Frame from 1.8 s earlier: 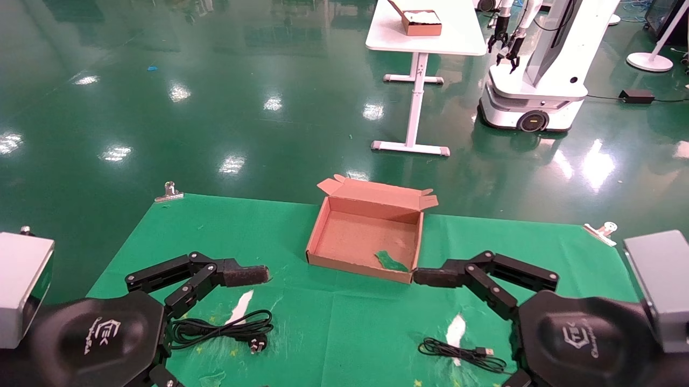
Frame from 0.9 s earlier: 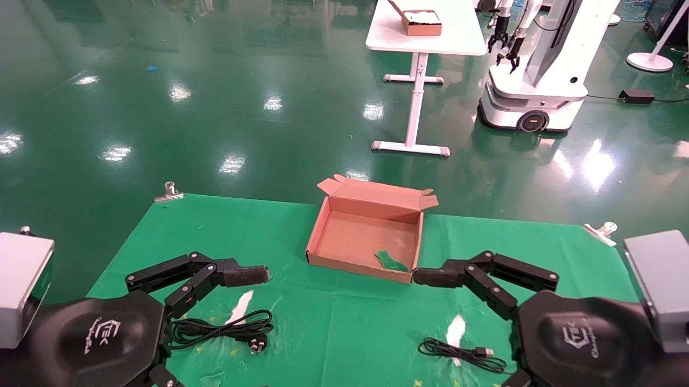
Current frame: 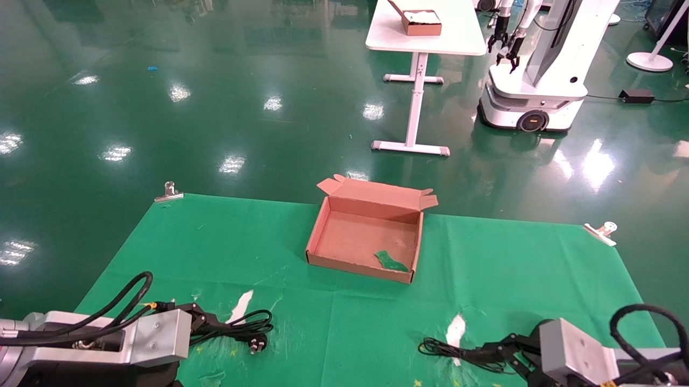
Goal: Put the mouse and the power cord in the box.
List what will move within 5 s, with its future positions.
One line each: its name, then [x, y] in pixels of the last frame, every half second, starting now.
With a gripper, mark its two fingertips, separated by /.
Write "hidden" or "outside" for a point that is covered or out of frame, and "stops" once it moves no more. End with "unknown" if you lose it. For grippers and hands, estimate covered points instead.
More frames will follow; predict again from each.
black power cord: [219, 331] [219, 331] [219, 331] [219, 331] [219, 331] [219, 331] [219, 329] [219, 327] [218, 324] [218, 319] [218, 312]
robot's left gripper: outside/[223, 340] [224, 369]/[223, 321] [226, 345]/[223, 304] [223, 337]/[220, 297] [223, 336]/[221, 296] [223, 336]/[221, 296] [223, 336]/[221, 296] [224, 335]/[221, 297] [225, 329]/[223, 303] [225, 321]/[225, 312] [225, 317]/[224, 312]
robot's right gripper: outside/[470, 358] outside/[461, 357] outside/[450, 355] outside/[460, 365] [472, 376]/[481, 331] [455, 354]/[463, 313] [454, 353]/[462, 314] [454, 352]/[462, 314] [453, 347]/[459, 320] [453, 340]/[456, 328] [455, 332]/[456, 328]

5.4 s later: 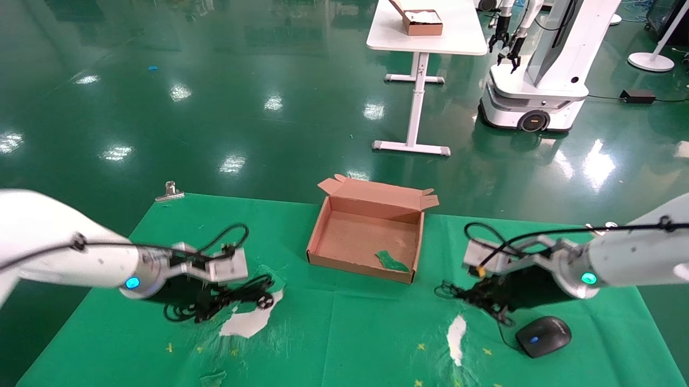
black power cord: [220, 298] [318, 239] [381, 219] [374, 228] [367, 245] stops
black wired mouse: [519, 324] [520, 276] [511, 241] [507, 234] [477, 212] [427, 214] [372, 222] [359, 220] [343, 212] [358, 228] [356, 242]
robot's left gripper: [239, 294]/[238, 289] [326, 240]/[325, 235] [371, 218]/[372, 212] [370, 215]/[371, 209] [330, 197]/[329, 183] [218, 174]/[205, 146] [207, 178]/[191, 144] stops
robot's right gripper: [467, 293]/[468, 289] [491, 231]/[492, 227] [507, 198]/[508, 194] [498, 184]/[500, 181] [475, 166]/[477, 162] [402, 169]/[403, 165] [340, 185]/[341, 181] [326, 171]/[327, 168] [341, 179]/[342, 176] [367, 190]/[369, 187] [363, 193]/[367, 183]

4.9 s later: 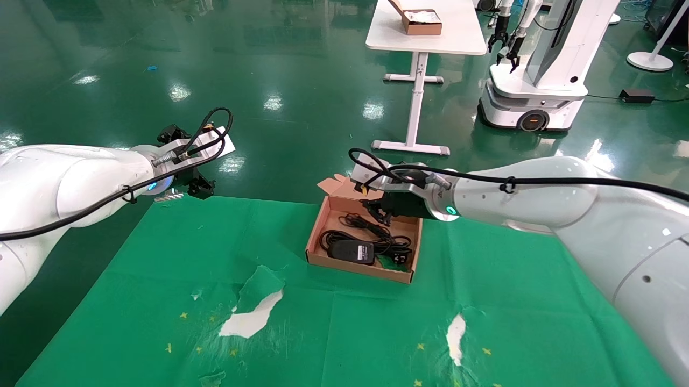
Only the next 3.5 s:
robot's left gripper: [207, 179]/[191, 143] [207, 179]/[191, 143] [207, 179]/[191, 143] [215, 196]/[197, 162] [256, 261]/[235, 232] [293, 292]/[272, 263] [302, 307]/[285, 264] [265, 375]/[262, 284]
robot's right gripper: [364, 192]/[367, 184] [354, 215]/[365, 194] [342, 249]/[362, 218] [349, 265]/[371, 226] [380, 298]/[397, 240] [419, 367]/[424, 276] stops

